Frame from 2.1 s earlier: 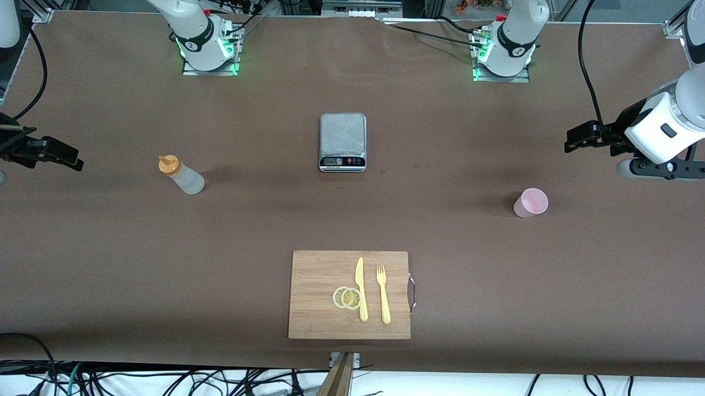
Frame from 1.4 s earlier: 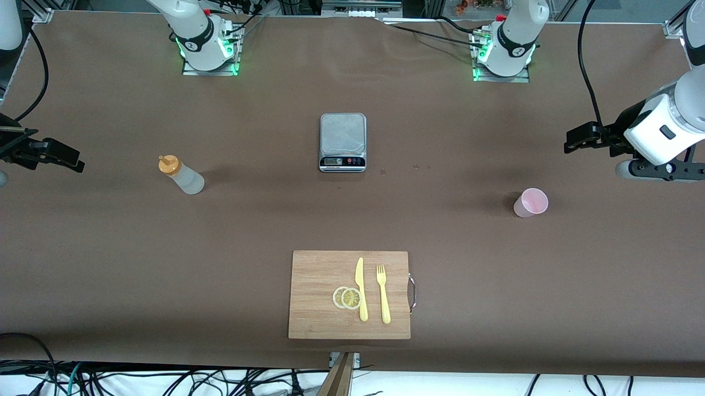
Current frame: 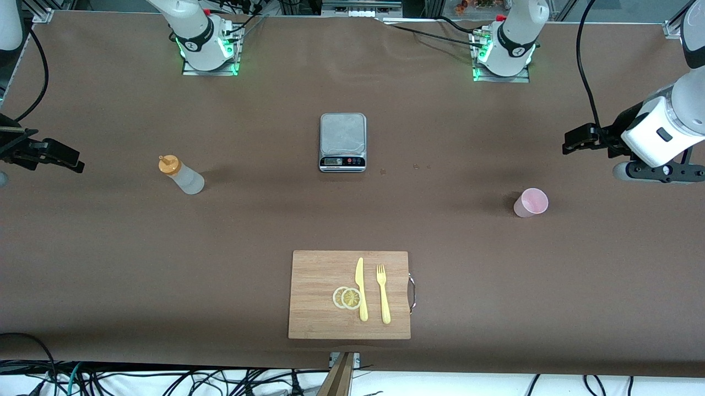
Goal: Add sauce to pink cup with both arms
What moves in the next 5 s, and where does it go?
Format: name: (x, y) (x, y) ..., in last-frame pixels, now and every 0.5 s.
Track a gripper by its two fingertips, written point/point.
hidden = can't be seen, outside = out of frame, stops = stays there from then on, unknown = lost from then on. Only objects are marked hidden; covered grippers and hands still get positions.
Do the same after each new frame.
pink cup: (531, 202) (531, 202) (531, 202) (531, 202) (531, 202) (531, 202) (531, 202) (517, 201) (491, 198) (464, 195) (415, 173)
robot's left gripper: (565, 150)/(607, 152) (566, 150)/(608, 152) (562, 152)/(604, 154) (571, 178)/(608, 182) (549, 195)/(580, 197) (543, 203)/(573, 206) (538, 201)/(566, 204) (537, 200)/(555, 202) (542, 204)/(543, 204) (482, 199)/(484, 199) (405, 158)/(406, 158)

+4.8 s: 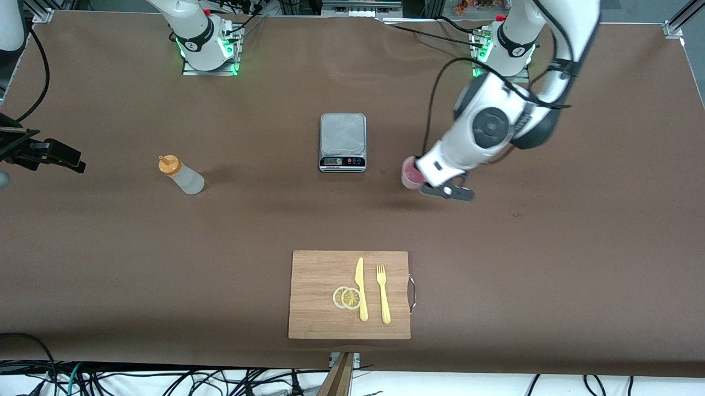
pink cup: (415, 173) hidden hidden (339, 125) stops
robot's left gripper: (424, 172)/(425, 172) (378, 136)/(380, 136) (356, 123)/(357, 123) (349, 125)/(351, 125) (342, 126)/(362, 130) (373, 133)/(410, 135) (489, 160)/(528, 158) (581, 156)/(621, 154) (589, 156)/(629, 156) stops
robot's right gripper: (38, 166)/(81, 169) (38, 166)/(81, 169) (38, 166)/(81, 169) (38, 166)/(81, 169) (38, 166)/(81, 169) (45, 169)/(87, 171) (82, 189)/(113, 169) (118, 191)/(127, 161) (152, 189)/(153, 159) (169, 190)/(170, 161) (183, 184)/(181, 156)

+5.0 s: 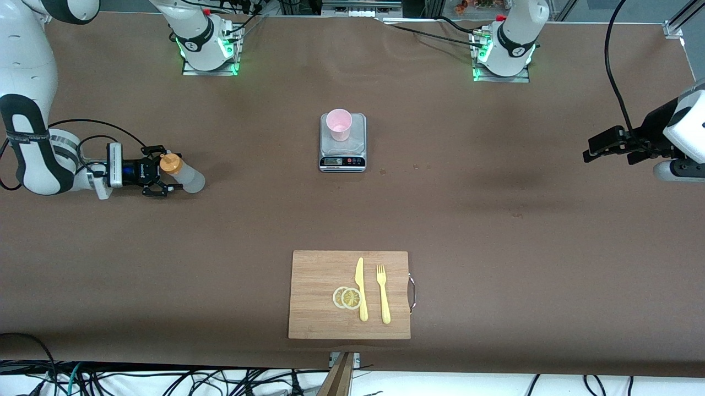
sauce bottle with orange cap: (183, 175) (184, 173) (185, 173) (184, 174) (184, 178) (189, 180) (215, 175) (244, 163) (262, 149) (280, 135) (290, 128)
robot's right gripper: (183, 184)/(181, 156) (190, 185)/(189, 158) (198, 188)/(195, 160) (200, 183)/(198, 166) (200, 180)/(199, 171) (207, 181)/(205, 172) (226, 178)/(225, 168) (255, 167)/(255, 158) (273, 150)/(273, 141) (281, 138)/(281, 129) (284, 136)/(284, 127)

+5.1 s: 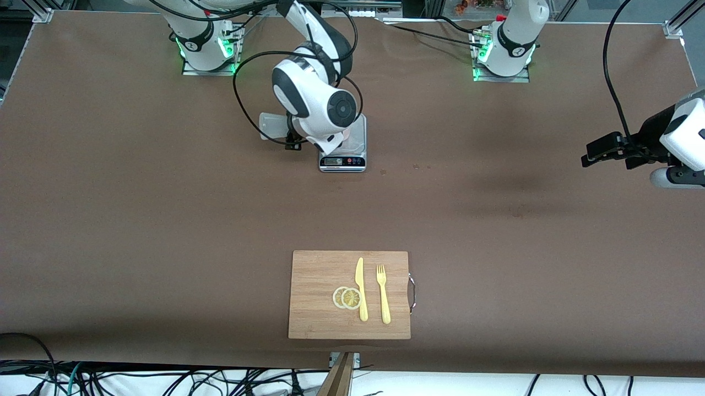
sauce bottle with orange cap: (292, 128) (291, 119) (292, 121) (294, 125) (281, 134) (240, 159) (210, 179) (196, 179) (197, 176) stops
robot's right gripper: (285, 133)/(285, 124) (283, 124)/(284, 116) (284, 127)/(285, 118) (288, 132)/(288, 123) (280, 140)/(280, 131) (252, 162)/(252, 153) (225, 181)/(224, 172) (214, 180)/(212, 171) (214, 174)/(211, 167) (215, 177)/(211, 165) (207, 184)/(198, 157)

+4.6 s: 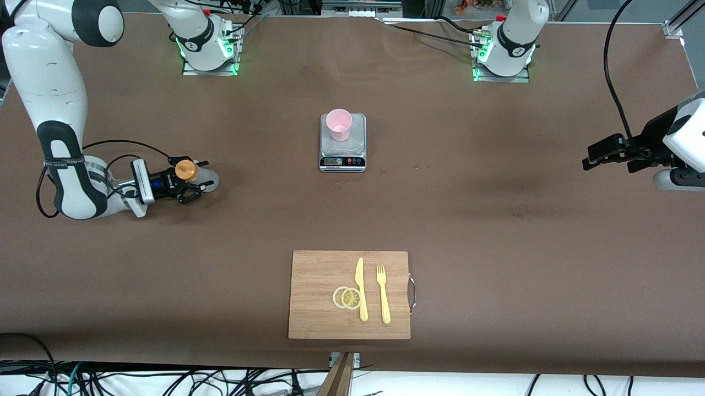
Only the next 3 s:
robot's right gripper: (214, 180)/(209, 163) (202, 182)/(193, 155) (168, 180)/(159, 152) (124, 189)/(123, 157) (89, 180)/(113, 151) (87, 165)/(125, 158) (53, 138)/(94, 143)

